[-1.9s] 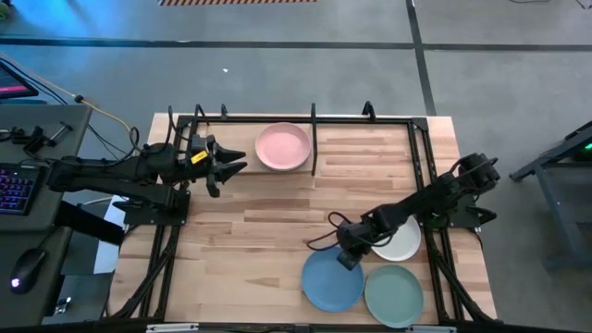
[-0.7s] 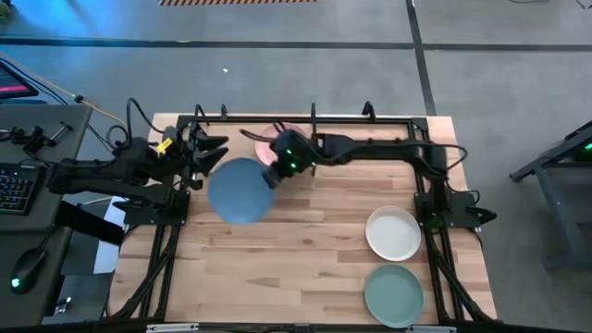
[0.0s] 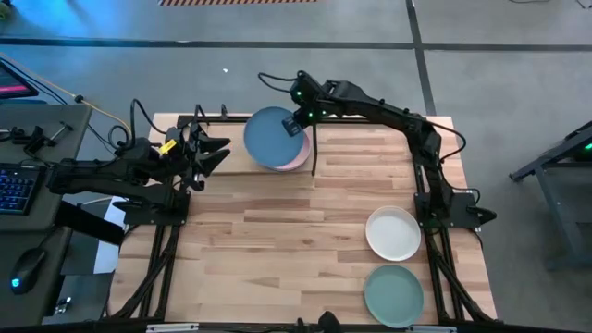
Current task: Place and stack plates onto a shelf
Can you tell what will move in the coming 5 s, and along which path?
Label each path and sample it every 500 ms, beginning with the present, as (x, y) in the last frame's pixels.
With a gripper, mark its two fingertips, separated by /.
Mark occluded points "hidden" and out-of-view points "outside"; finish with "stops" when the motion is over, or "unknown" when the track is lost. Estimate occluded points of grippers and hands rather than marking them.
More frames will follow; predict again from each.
blue plate: (274, 137) (276, 137) (249, 136) (246, 139) (245, 140) (254, 138) (253, 143) (253, 148) (253, 149) (252, 151) (251, 155)
robot's left gripper: (230, 140)/(229, 149) (230, 140)/(229, 148) (230, 140)/(229, 148) (230, 140)/(229, 148) (227, 141)/(232, 148) (232, 167)/(236, 169) (229, 170)/(235, 172) (235, 167)/(240, 168) (223, 163)/(226, 163) (223, 164)/(226, 164) (229, 163)/(233, 163)
robot's right gripper: (296, 121)/(296, 121) (297, 121)/(297, 121) (273, 123)/(273, 123) (250, 141)/(250, 141) (270, 124)/(270, 124) (277, 121)/(277, 121) (276, 125)/(276, 125) (273, 132)/(273, 132) (274, 132)/(274, 132) (275, 132)/(275, 132) (272, 136)/(272, 136)

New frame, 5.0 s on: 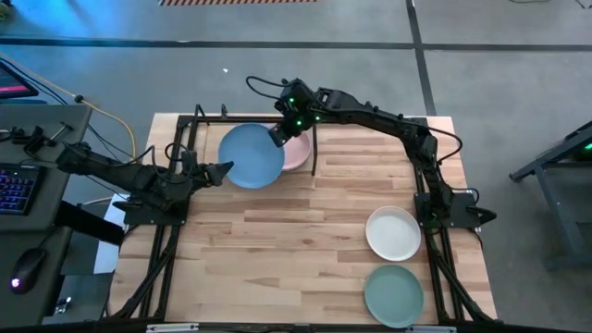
blue plate: (251, 155) (250, 156) (240, 152) (237, 142) (233, 139) (228, 140) (228, 144) (228, 150) (228, 154) stops
robot's left gripper: (229, 163)/(233, 163) (229, 162)/(229, 162) (220, 158)/(220, 158) (218, 153)/(218, 153) (215, 157)/(215, 157) (210, 154)/(210, 154) (211, 160)/(212, 159) (208, 160)/(214, 158) (203, 164)/(210, 162) (205, 163)/(212, 162) (225, 179)/(226, 179)
robot's right gripper: (272, 136)/(272, 136) (272, 136)/(272, 136) (294, 124)/(299, 119) (320, 120)/(325, 113) (325, 122)/(330, 115) (325, 122)/(330, 115) (325, 122)/(329, 115) (322, 124)/(327, 117) (320, 124)/(325, 117) (318, 122)/(323, 116) (321, 129)/(326, 123)

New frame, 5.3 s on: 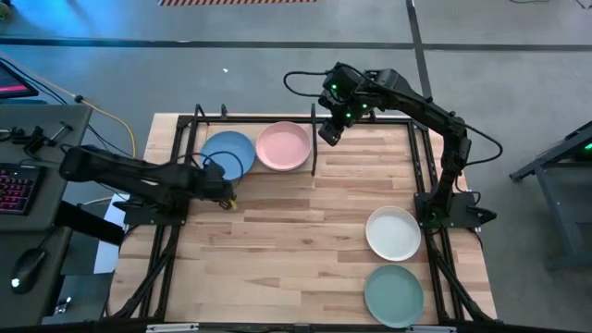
white plate: (393, 233) (393, 233) (393, 233) (393, 233) (393, 233) (393, 233) (393, 233) (393, 233) (390, 233) (375, 231) (354, 228)
robot's left gripper: (220, 189)/(220, 189) (218, 179)/(218, 179) (226, 159)/(226, 159) (245, 157)/(245, 157) (241, 156)/(241, 156) (241, 156)/(241, 156) (240, 155)/(240, 155) (240, 154)/(240, 154) (240, 154)/(240, 154) (239, 150)/(239, 150) (238, 148)/(238, 148)
robot's right gripper: (323, 132)/(327, 126) (321, 131)/(326, 124) (333, 142)/(337, 135) (337, 154)/(339, 145) (345, 169)/(346, 161) (351, 175)/(353, 170) (401, 254)/(408, 250) (411, 247)/(418, 244) (401, 242)/(402, 242) (370, 239)/(370, 239) (339, 233)/(339, 233)

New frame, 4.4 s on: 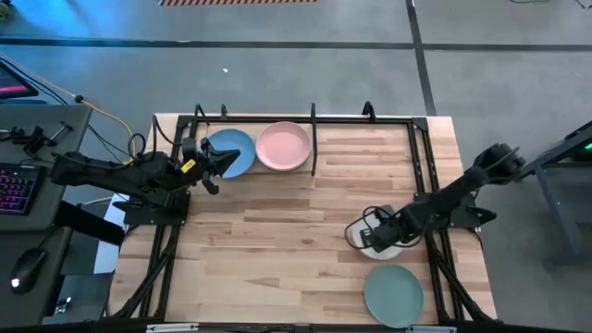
white plate: (379, 232) (358, 229) (341, 226) (341, 226) (342, 229) (342, 234) (305, 218) (260, 185) (244, 170) (236, 161) (228, 152)
robot's left gripper: (240, 151)/(240, 151) (238, 148)/(238, 148) (238, 148)/(238, 148) (238, 148)/(238, 148) (238, 147)/(238, 147) (237, 147)/(237, 147) (219, 134)/(219, 134) stops
robot's right gripper: (377, 239)/(377, 239) (344, 236)/(344, 236) (355, 223)/(355, 223) (364, 224)/(369, 223) (362, 227)/(368, 226) (362, 227)/(363, 227) (331, 210)/(331, 210) (277, 168)/(277, 168) (276, 136)/(276, 136) (260, 139)/(260, 139) (248, 146)/(248, 146)

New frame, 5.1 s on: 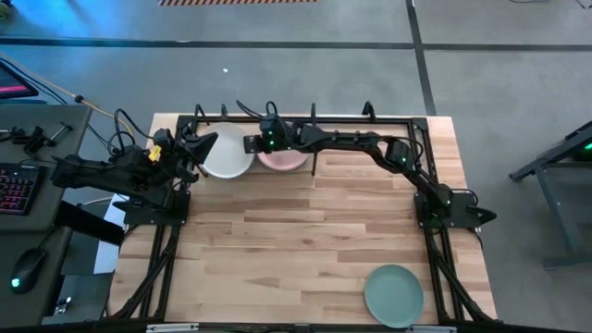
green plate: (394, 296) (394, 296) (394, 296) (394, 296) (394, 296) (394, 296) (394, 296) (385, 290) (364, 273) (342, 257) (278, 228)
robot's left gripper: (218, 134)/(218, 134) (218, 134)/(218, 134) (218, 134)/(218, 134) (221, 137)/(221, 137) (228, 143)/(228, 143) (227, 142)/(227, 142) stops
robot's right gripper: (248, 146)/(248, 146) (243, 143)/(249, 143) (253, 130)/(260, 126) (301, 158)/(306, 149) (330, 171)/(331, 162) (335, 194)/(336, 187) (397, 265)/(403, 257) (399, 276)/(406, 267) (399, 272)/(403, 267) (363, 241)/(363, 241) (298, 206)/(298, 206)

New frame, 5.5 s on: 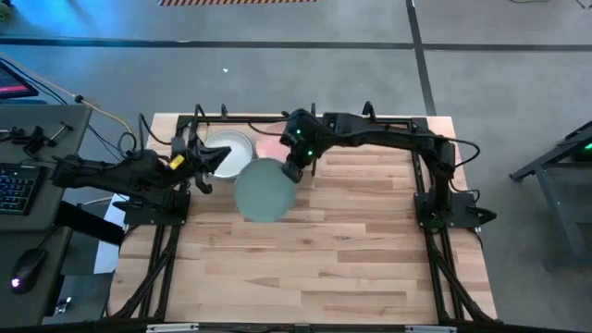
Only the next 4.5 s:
green plate: (265, 191) (279, 201) (267, 196) (239, 175) (229, 144) (227, 150) stops
robot's right gripper: (282, 170)/(282, 170) (293, 179)/(293, 179) (284, 174)/(284, 174) (257, 164)/(257, 164) (254, 140)/(254, 140) (249, 145)/(249, 145) (246, 143)/(252, 143) (253, 147)/(256, 141) (313, 170)/(316, 160) (328, 167)/(330, 158)

